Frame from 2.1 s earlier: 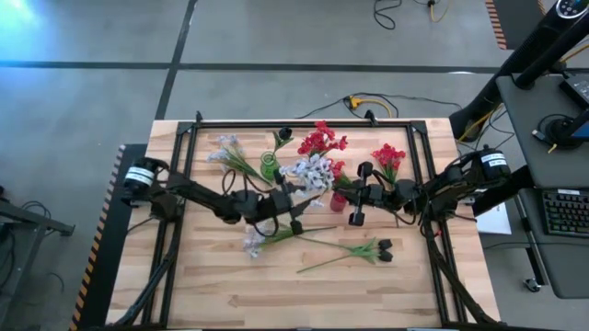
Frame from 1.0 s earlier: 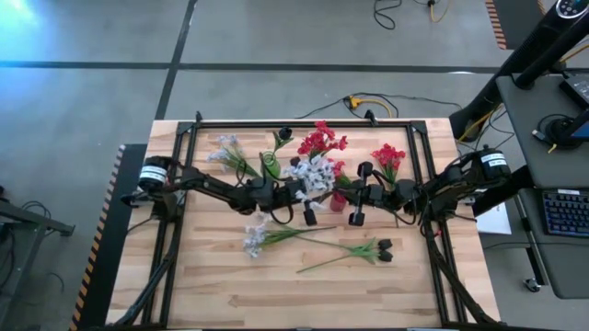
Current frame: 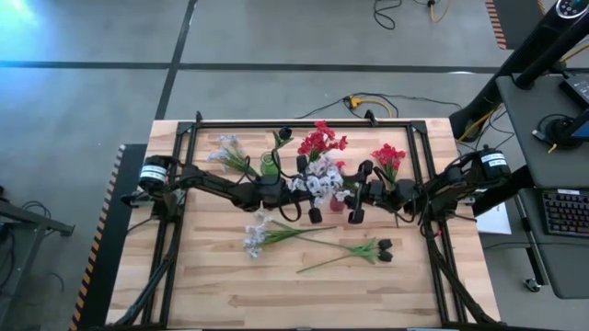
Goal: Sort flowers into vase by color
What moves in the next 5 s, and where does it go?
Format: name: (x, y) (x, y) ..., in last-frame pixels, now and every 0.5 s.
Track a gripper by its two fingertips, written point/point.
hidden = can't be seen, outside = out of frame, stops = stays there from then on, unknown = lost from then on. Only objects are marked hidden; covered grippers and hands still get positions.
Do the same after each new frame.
white flower bunch: (331, 183) (331, 183) (331, 182) (331, 182) (329, 181) (330, 178) (333, 173) (338, 169) (346, 170) (350, 169) (354, 168)
robot's left gripper: (339, 179)/(340, 182) (338, 176)/(339, 179) (338, 177)/(339, 179) (338, 178)/(339, 180) (338, 178)/(339, 180) (338, 178)/(339, 181) (337, 174)/(340, 185) (331, 168)/(338, 185) (328, 172)/(335, 189) (304, 172)/(311, 190) (278, 184)/(284, 203)
robot's right gripper: (331, 189)/(334, 177) (332, 195)/(335, 179) (341, 198)/(344, 181) (327, 197)/(332, 178) (323, 187)/(329, 170) (324, 181)/(326, 174) (325, 178)/(325, 177) (333, 172)/(333, 172) (338, 172)/(338, 172) (341, 173)/(341, 172) (344, 172)/(344, 171)

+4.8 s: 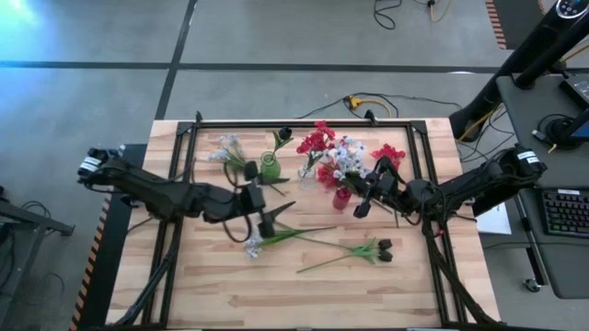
white flower bunch: (354, 168) (354, 168) (344, 173) (344, 173) (346, 177) stops
robot's left gripper: (290, 180)/(295, 200) (264, 188)/(272, 207) (247, 196)/(257, 214) (247, 201)/(256, 219) stops
robot's right gripper: (344, 172)/(344, 172) (344, 172)/(344, 172) (337, 177)/(338, 177) (338, 175)/(338, 174) (337, 178)/(340, 172) (336, 181)/(341, 171) (335, 184)/(341, 174) (338, 183)/(344, 173) (342, 185)/(348, 175) (348, 183)/(356, 173) (358, 182)/(367, 173)

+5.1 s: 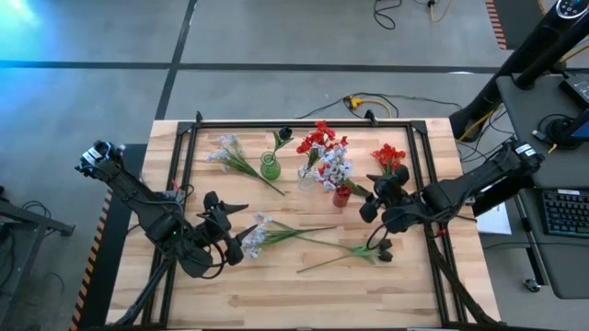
black tulip: (352, 255) (352, 255) (352, 255) (352, 255) (352, 255) (352, 255) (353, 254) (354, 253) (354, 252) (342, 245) (326, 236)
robot's left gripper: (249, 207)/(257, 224) (264, 225)/(270, 243) (289, 244)/(294, 263) (319, 261)/(322, 279) (331, 257)/(334, 271) (330, 254)/(332, 264) (329, 260)/(329, 260) (330, 262)/(330, 262) (327, 257)/(327, 257) (305, 254)/(305, 254) (282, 241)/(282, 241)
robot's right gripper: (357, 185)/(365, 177) (357, 202)/(363, 193) (371, 231)/(374, 221) (382, 254)/(385, 243) (384, 259)/(386, 248) (383, 258)/(385, 246) (382, 257)/(384, 245) (382, 257)/(384, 245) (383, 257)/(384, 245) (383, 247)/(383, 235) (376, 245)/(374, 232)

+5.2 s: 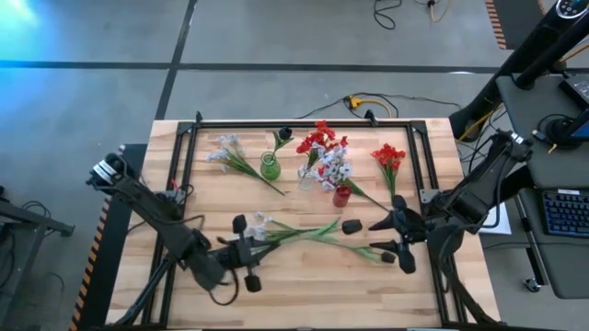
black tulip: (319, 233) (300, 247) (286, 280) (290, 272) (294, 263) (298, 258) (301, 258) (300, 251) (292, 215) (281, 171) (273, 154)
robot's left gripper: (280, 243)/(280, 243) (269, 250)/(269, 250) (268, 262)/(268, 262) (271, 254)/(271, 254) (272, 250)/(272, 250) (273, 250)/(273, 250) (273, 244)/(273, 245) (275, 234)/(277, 248) (260, 211)/(268, 226) (262, 256)/(259, 270) (251, 232)/(248, 246)
robot's right gripper: (369, 245)/(368, 231) (344, 265)/(342, 249) (312, 269)/(314, 243) (295, 280)/(296, 256) (288, 267)/(291, 242) (284, 256)/(287, 238) (285, 252)/(285, 250) (284, 248)/(284, 248) (279, 212)/(279, 212) (273, 162)/(273, 162) (263, 146)/(263, 145)

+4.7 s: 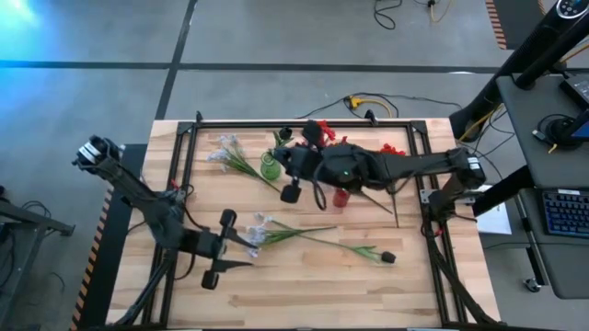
black tulip: (277, 155) (270, 153) (266, 150) (266, 145) (267, 144) (266, 146) stops
black tulip: (281, 142) (281, 142) (281, 142) hidden hidden hidden hidden hidden (273, 134) stops
robot's left gripper: (256, 251)/(253, 265) (250, 233)/(248, 247) (251, 218)/(252, 231) (247, 203)/(251, 214) stops
robot's right gripper: (269, 152)/(269, 152) (261, 145)/(261, 145) (260, 144)/(260, 144) (257, 139)/(257, 138) (261, 142)/(261, 141) (260, 144)/(260, 144) stops

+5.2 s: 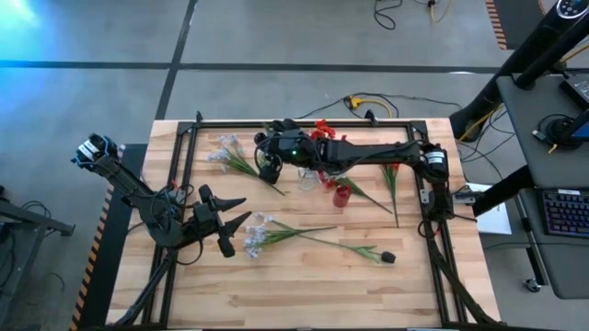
robot's left gripper: (246, 201)/(251, 212) (246, 201)/(251, 212) (246, 201)/(251, 212) (246, 201)/(251, 212) (246, 201)/(251, 212) (246, 201)/(251, 212) (248, 204)/(253, 215) (256, 212)/(260, 224) (264, 213)/(269, 226) (272, 241)/(273, 253) (271, 252)/(270, 261)
robot's right gripper: (259, 146)/(259, 146) (260, 148)/(262, 143) (259, 149)/(264, 139) (261, 151)/(268, 137) (265, 150)/(273, 132) (267, 144)/(275, 125) (275, 136)/(284, 116) (306, 166)/(312, 147) (343, 203)/(348, 187) (361, 215)/(364, 200) (354, 229)/(357, 215)

